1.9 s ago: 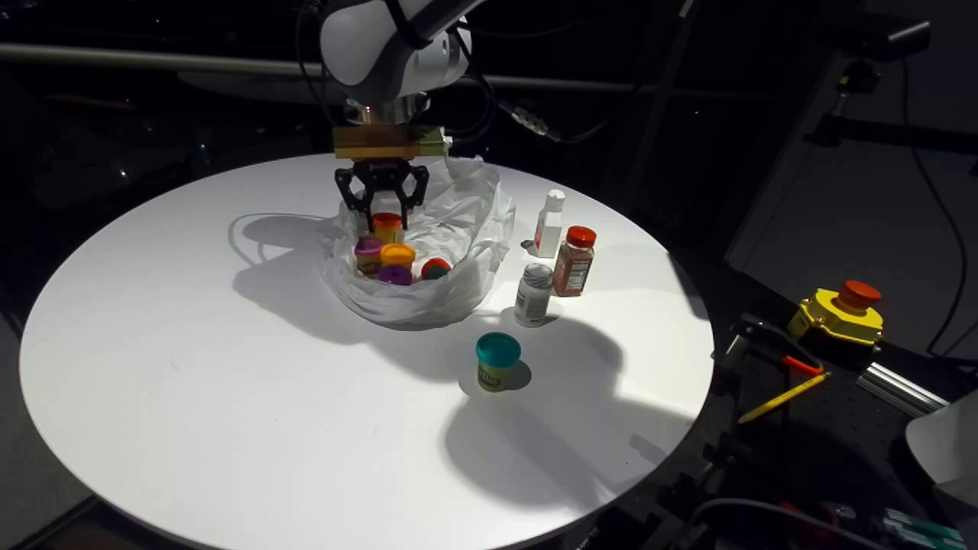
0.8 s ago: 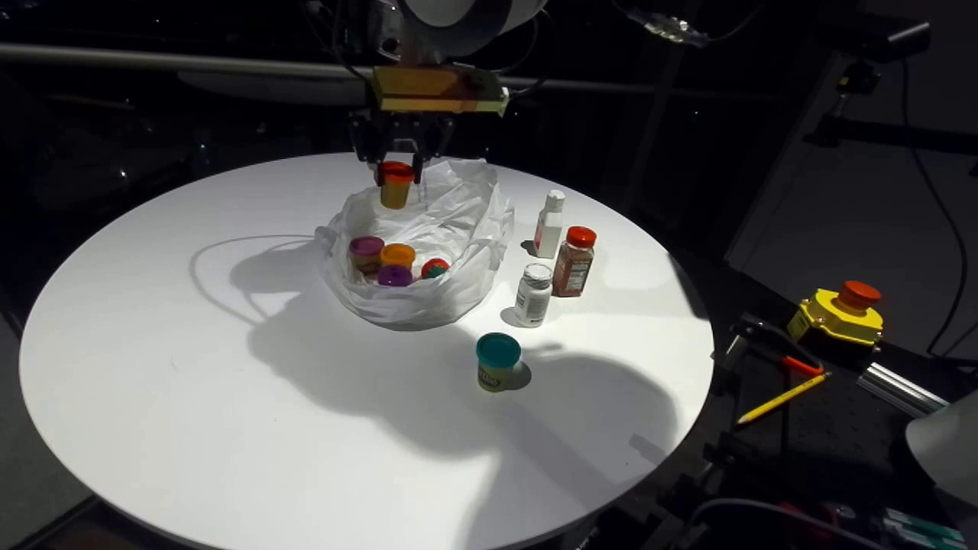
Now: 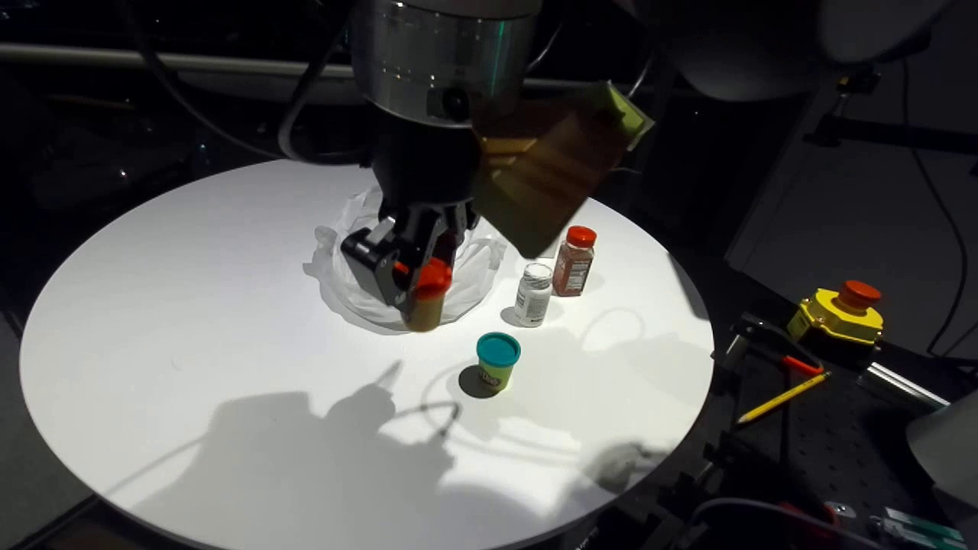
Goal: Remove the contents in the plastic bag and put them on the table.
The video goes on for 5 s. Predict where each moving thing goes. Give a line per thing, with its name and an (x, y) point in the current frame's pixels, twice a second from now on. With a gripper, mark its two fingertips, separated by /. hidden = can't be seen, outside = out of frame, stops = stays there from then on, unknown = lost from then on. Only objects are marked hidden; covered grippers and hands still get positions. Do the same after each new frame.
yellow tub with red lid: (425, 295) (411, 372) (399, 388) (391, 396) stops
gripper: (436, 267)/(402, 301) (422, 344)/(388, 391) (403, 350)/(371, 390) (393, 278)/(323, 325) (396, 186)/(324, 201) (395, 186)/(323, 201) (405, 204)/(350, 237) (401, 219)/(361, 261) (389, 212)/(354, 254) (390, 219)/(363, 263) (379, 219)/(354, 261)

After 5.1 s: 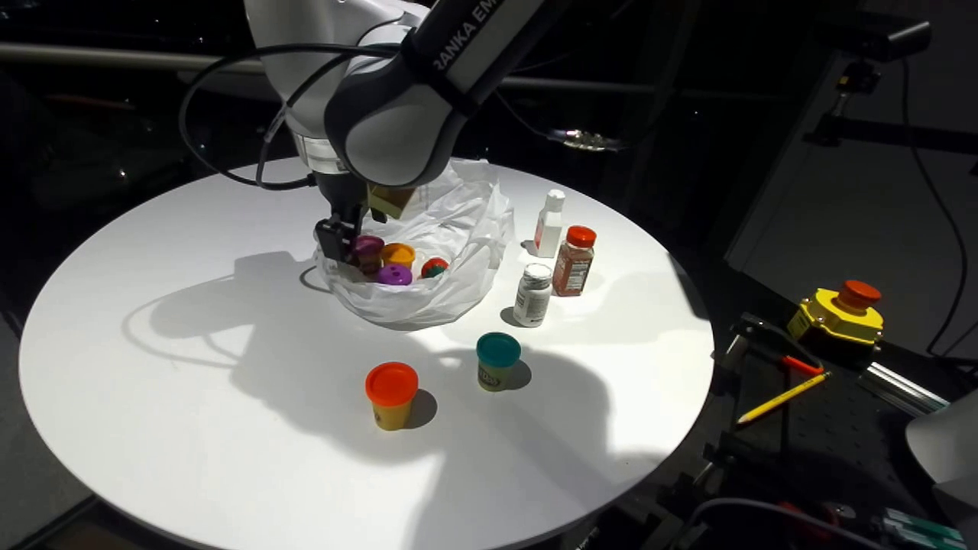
yellow tub with magenta lid: (368, 255) (375, 253) (393, 241) (417, 245) (454, 315) (450, 340) (445, 355) (437, 353) stops
yellow tub with orange lid: (397, 261) (400, 260) (412, 264) (423, 269) hidden hidden hidden (423, 269) stops
gripper: (378, 220)/(354, 261) (377, 235)/(363, 258) (393, 222)/(377, 244) (420, 215)/(397, 238) (458, 286)/(433, 318) (451, 318)/(427, 355) (444, 327)/(418, 363) (443, 292)/(398, 344) (427, 235)/(371, 265) (417, 238)/(356, 256) (422, 270)/(358, 282)

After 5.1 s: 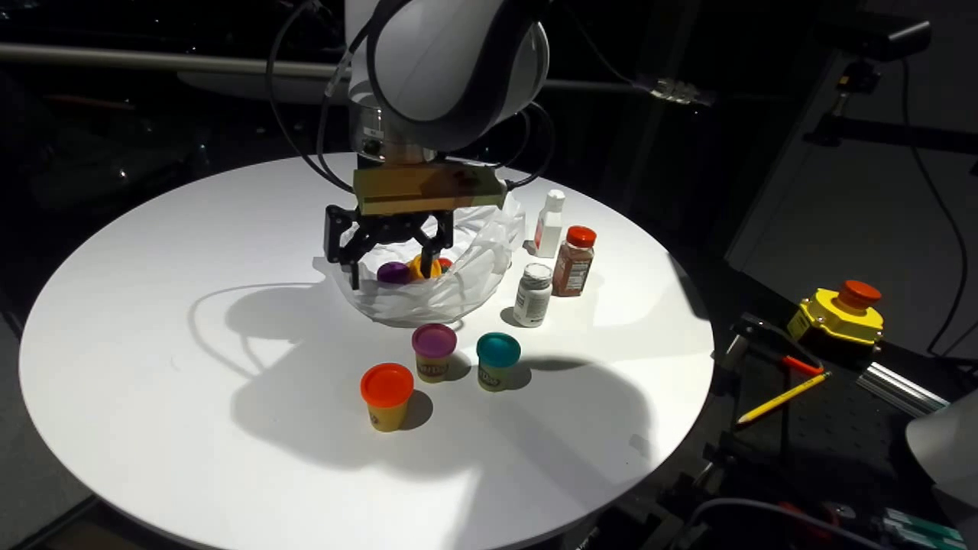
purple toy shaker: (394, 278) (394, 278) (394, 278) (394, 278) (394, 275) (393, 273) (416, 276) (460, 284) (503, 293) (517, 318) (520, 345)
gripper: (422, 273)/(358, 285) (418, 282)/(350, 281) (414, 279)/(348, 267) (419, 279)/(357, 261) (409, 282)/(362, 267) (403, 280)/(371, 270) (421, 256)/(388, 244) (491, 253)/(455, 243) (535, 286)/(501, 277) (545, 318)/(512, 314) (541, 336)/(501, 333)

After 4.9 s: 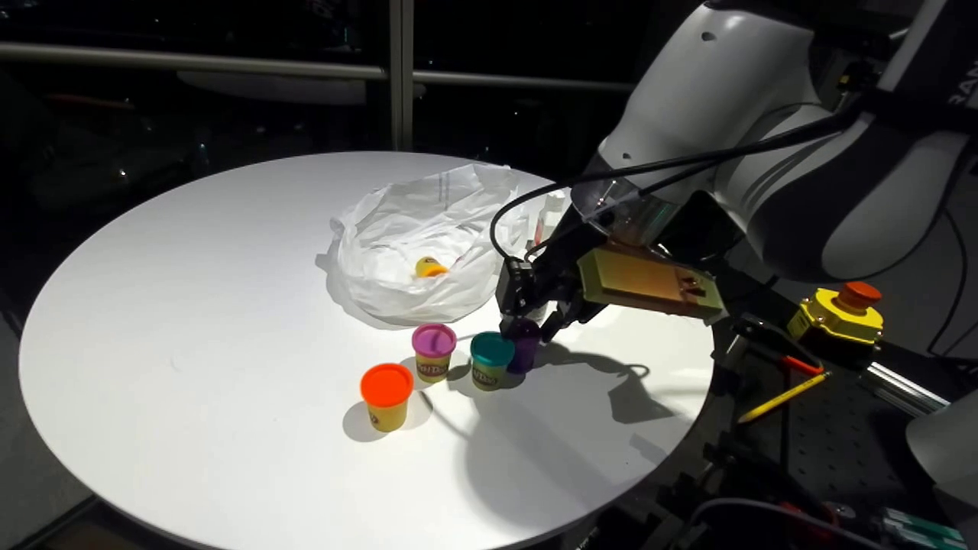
yellow tub with orange lid: (431, 272) (431, 272) (431, 272) (431, 272) (431, 272) (431, 272) (432, 267) (438, 249) (446, 233) (488, 259) (531, 293)
white pill bottle: (533, 295) (533, 295) (533, 295) (533, 295) (533, 295) (533, 295) (533, 295) (533, 295) (533, 295) (540, 298) (558, 304)
gripper: (541, 339)/(505, 336) (555, 284)/(493, 278) (502, 220)/(432, 228) (417, 219)/(350, 244) (421, 228)/(366, 254) (438, 249)/(389, 271) (440, 272)/(401, 290) (441, 264)/(418, 271) (449, 229)/(423, 233) (500, 266)/(475, 272) (530, 275)/(506, 281)

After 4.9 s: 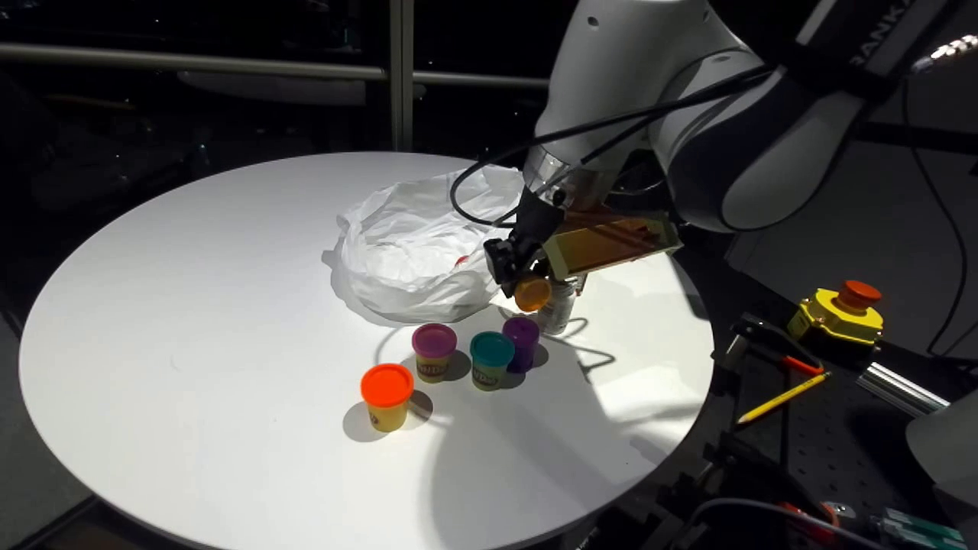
yellow tub with orange lid: (532, 290) (528, 299) (524, 308) (522, 314) (529, 310) stops
gripper: (530, 286)/(506, 293) (525, 269)/(500, 275) (518, 303)/(494, 312) (522, 287)/(485, 300) (520, 158)/(454, 174) (442, 75)/(377, 99) (409, 133)/(352, 159) (405, 193)/(351, 218) (398, 198)/(343, 222) (413, 210)/(361, 235) (456, 238)/(411, 263)

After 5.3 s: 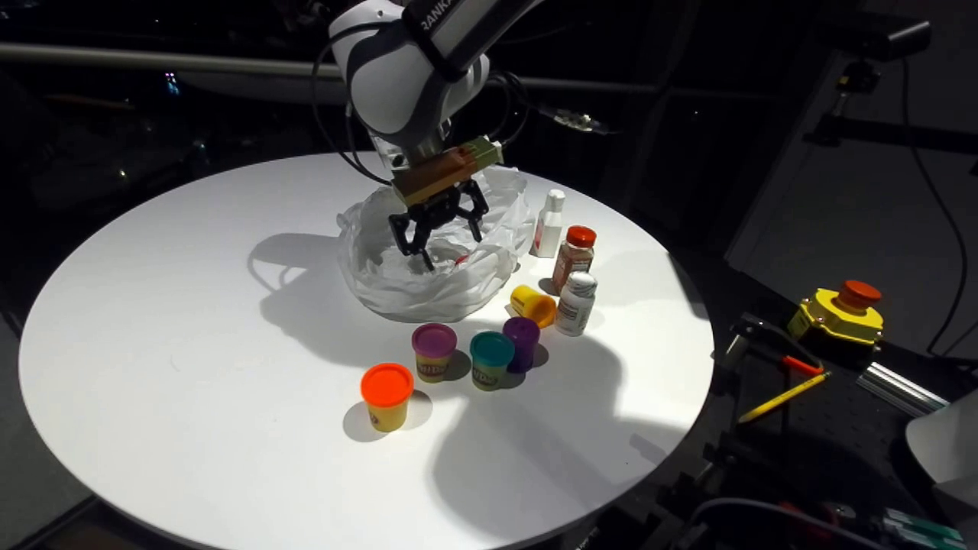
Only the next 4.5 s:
red toy strawberry: (466, 266) (466, 266) hidden hidden (460, 241) (412, 243) (361, 283) (310, 324) (288, 344) (293, 347)
gripper: (477, 240)/(433, 266) (493, 245)/(451, 273) (486, 257)/(459, 275) (492, 253)/(468, 267) (475, 230)/(446, 239) (421, 240)/(385, 248) (310, 317)/(259, 323) (298, 336)/(248, 339) (371, 264)/(290, 269) (512, 165)/(433, 186)

